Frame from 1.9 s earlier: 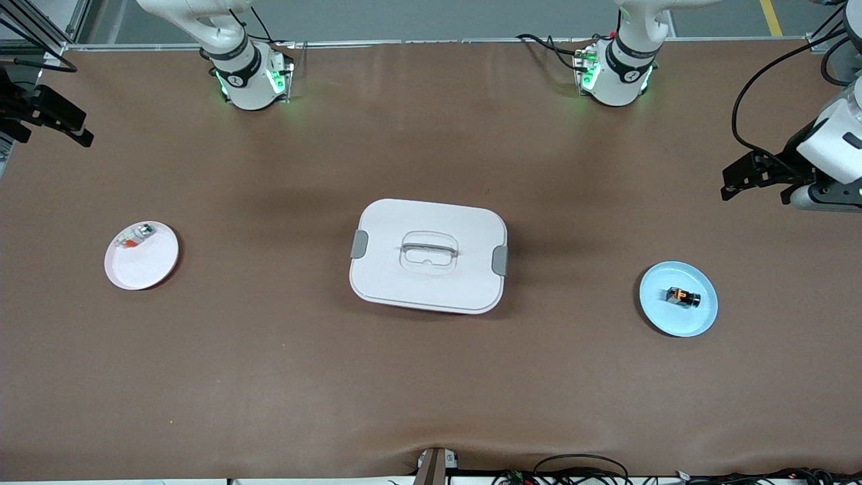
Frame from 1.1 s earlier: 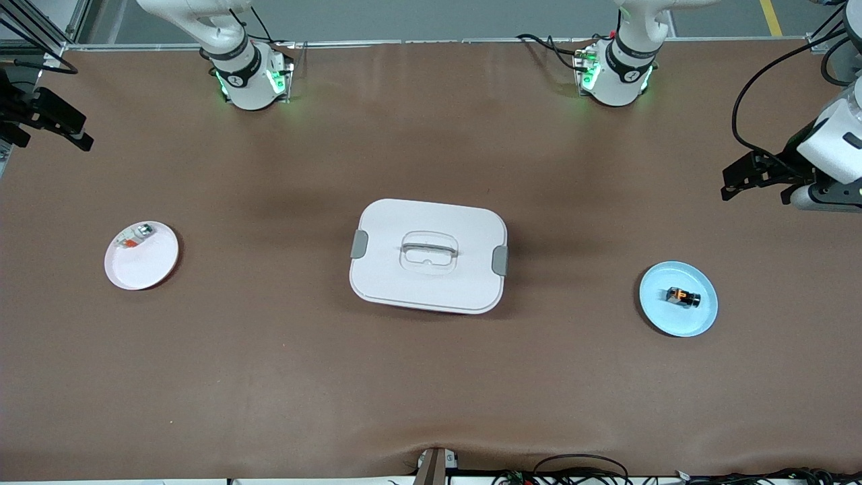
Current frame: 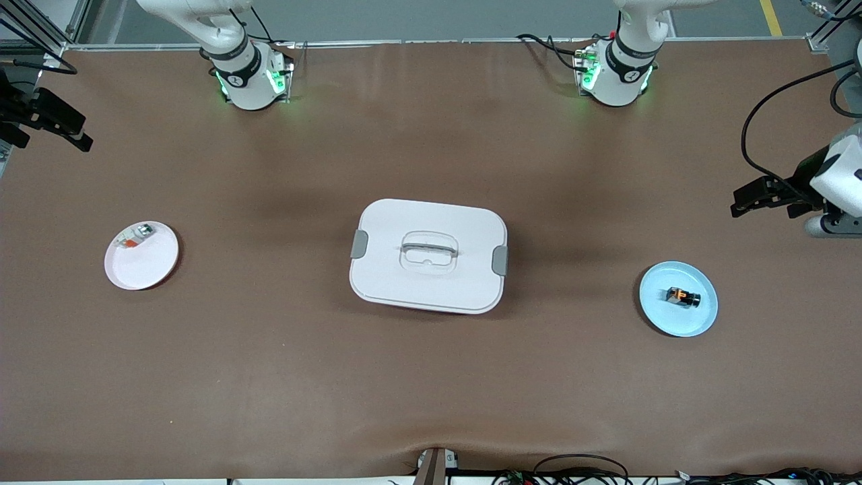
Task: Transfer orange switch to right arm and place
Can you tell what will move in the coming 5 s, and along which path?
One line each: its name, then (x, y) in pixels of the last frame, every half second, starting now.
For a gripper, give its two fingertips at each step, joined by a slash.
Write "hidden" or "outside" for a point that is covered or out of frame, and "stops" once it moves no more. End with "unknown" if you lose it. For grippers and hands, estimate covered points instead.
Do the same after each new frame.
robot's left gripper: (735, 213)/(787, 213) (732, 226)/(782, 228) (721, 242)/(769, 246) (703, 257)/(747, 264) (685, 275)/(726, 283) (675, 285)/(715, 295) (673, 287)/(711, 296) (667, 291)/(705, 300) (664, 293)/(701, 302) stops

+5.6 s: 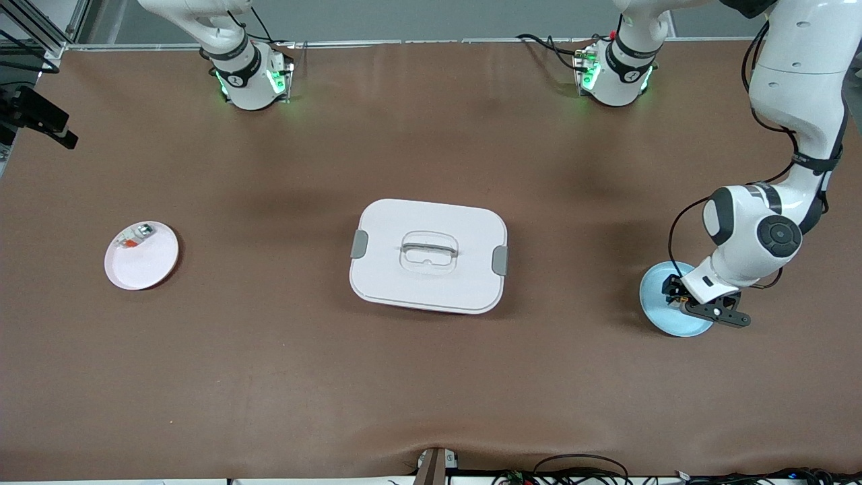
orange and black switch: (683, 296) (690, 284) (688, 258) (655, 224) (608, 201) (553, 169) (485, 146) (431, 150) (420, 162) (418, 169) (416, 176)
robot's left gripper: (670, 299)/(698, 306) (680, 285)/(710, 293) (678, 260)/(710, 267) (649, 222)/(684, 229) (596, 202)/(631, 210) (535, 162)/(570, 172) (469, 149)/(504, 160) (402, 148)/(436, 156) (397, 162)/(432, 171) (393, 167)/(427, 177) (389, 179)/(422, 184)
robot's right gripper: (15, 140)/(73, 144) (15, 140)/(73, 144) (15, 140)/(73, 143) (16, 140)/(74, 143) (17, 140)/(75, 143) (14, 140)/(72, 144) (12, 140)/(70, 144) (9, 140)/(67, 144) (6, 137)/(63, 140) (46, 145)/(97, 142) (76, 154)/(124, 148)

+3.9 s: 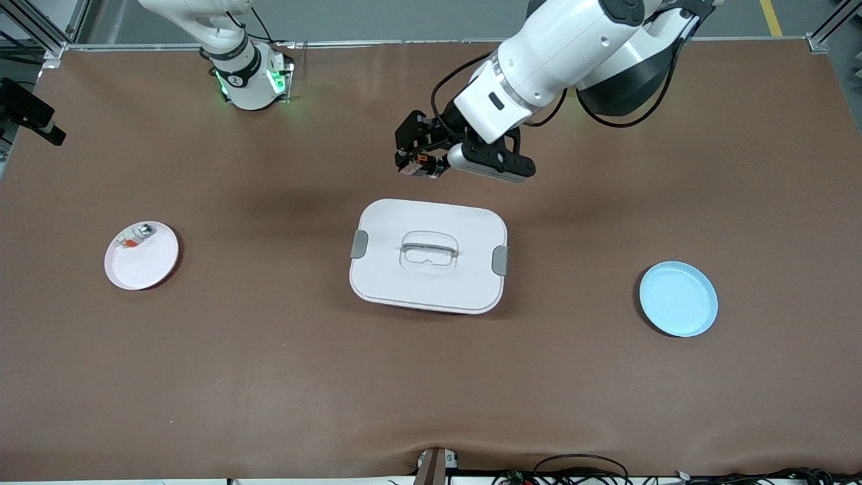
orange and black switch: (420, 160) (418, 167) (416, 174) (414, 178) (413, 179) (412, 181) (411, 185) (409, 188) (409, 188) (409, 192) (405, 196)
robot's left gripper: (398, 161)/(432, 170) (394, 163)/(429, 173) (389, 178)/(422, 184) (389, 178)/(422, 184) (389, 180)/(422, 185) (389, 182)/(422, 187) (389, 189)/(422, 192) (389, 189)/(421, 193) (390, 190)/(422, 193) (389, 192)/(421, 196) (387, 198)/(419, 199)
robot's right gripper: (3, 137)/(61, 140) (32, 142)/(86, 141) (68, 153)/(116, 148) (107, 158)/(150, 147) (142, 179)/(179, 163) (188, 205)/(217, 188) (251, 224)/(278, 204) (292, 220)/(320, 199) (325, 191)/(354, 165) (355, 173)/(384, 146) (364, 187)/(394, 164)

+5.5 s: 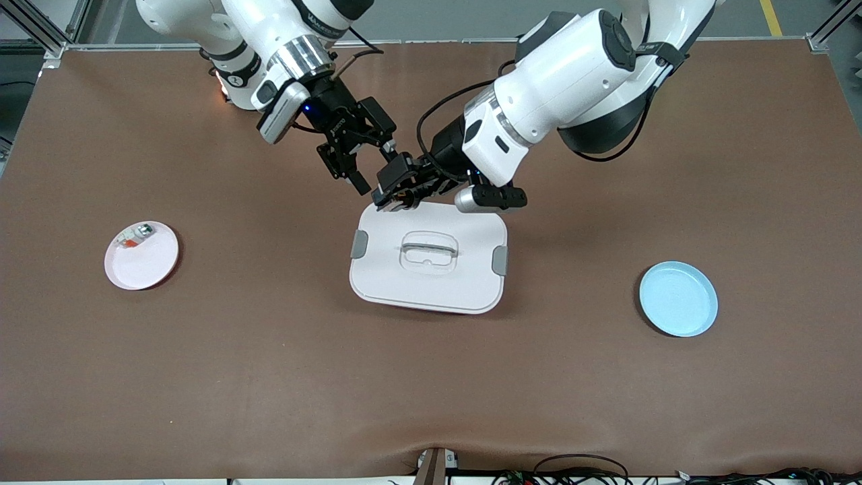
orange and black switch: (392, 197) (384, 197) (381, 197) (378, 197) (377, 199) (376, 203) (377, 207) (379, 213) (381, 219) (372, 233) (365, 245)
robot's left gripper: (376, 200)/(406, 201) (367, 199)/(397, 200) (364, 198)/(395, 198) (363, 197)/(394, 198) (363, 199)/(393, 198) (366, 204)/(395, 202) (366, 204)/(395, 203) (366, 205)/(398, 203) (355, 190)/(395, 191) (409, 220)/(445, 217) (494, 235)/(530, 231)
robot's right gripper: (368, 192)/(399, 169) (372, 199)/(403, 175) (363, 213)/(396, 189) (358, 217)/(390, 195) (369, 225)/(399, 206) (383, 222)/(400, 211) (384, 222)/(400, 212) (385, 224)/(401, 214) (384, 237)/(399, 228) (376, 250)/(393, 242) (371, 259)/(387, 250)

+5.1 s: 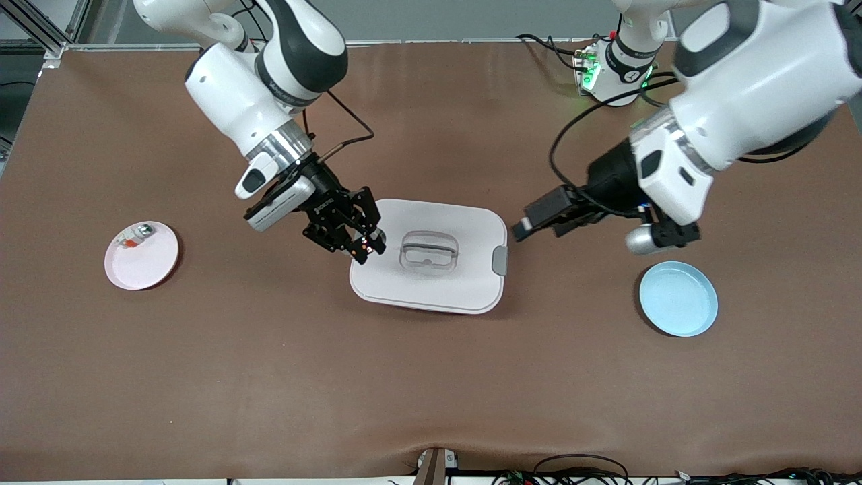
orange and black switch: (364, 247) (325, 248) (277, 235) (219, 225) (154, 223) (139, 229) (128, 240) (120, 247) (124, 253) (128, 259) (131, 264)
robot's left gripper: (514, 235)/(551, 232) (618, 223)/(661, 221) (663, 219)/(710, 218) (695, 218)/(744, 214) (702, 218)/(754, 214) (699, 213)/(750, 208) (698, 212)/(749, 208) (686, 208)/(737, 204) (674, 202)/(725, 200) (686, 204)/(738, 200) (692, 204)/(743, 200)
robot's right gripper: (367, 261)/(384, 252) (337, 266)/(354, 256) (280, 246)/(298, 234) (213, 236)/(229, 221) (147, 231)/(159, 213) (143, 233)/(152, 215) (131, 244)/(138, 228) (122, 253)/(128, 238) (130, 264)/(135, 250) (135, 268)/(138, 254) (137, 270)/(141, 256)

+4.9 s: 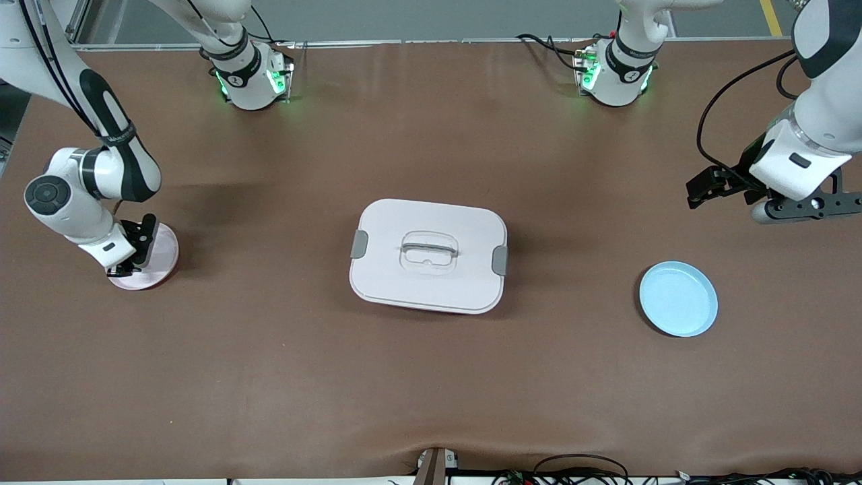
robot's left gripper: (692, 204)/(744, 200) (694, 203)/(747, 198) (699, 198)/(752, 193) (698, 198)/(751, 194) (711, 200)/(764, 194) (716, 195)/(768, 188) (714, 190)/(768, 188) stops
robot's right gripper: (134, 270)/(138, 256) (139, 271)/(144, 256) (131, 281)/(143, 249) (117, 280)/(129, 246) (121, 254)/(149, 224) (128, 237)/(168, 216) (112, 221)/(155, 200) (103, 210)/(152, 194) (98, 211)/(150, 199) (103, 203)/(153, 202) (75, 180)/(130, 182)

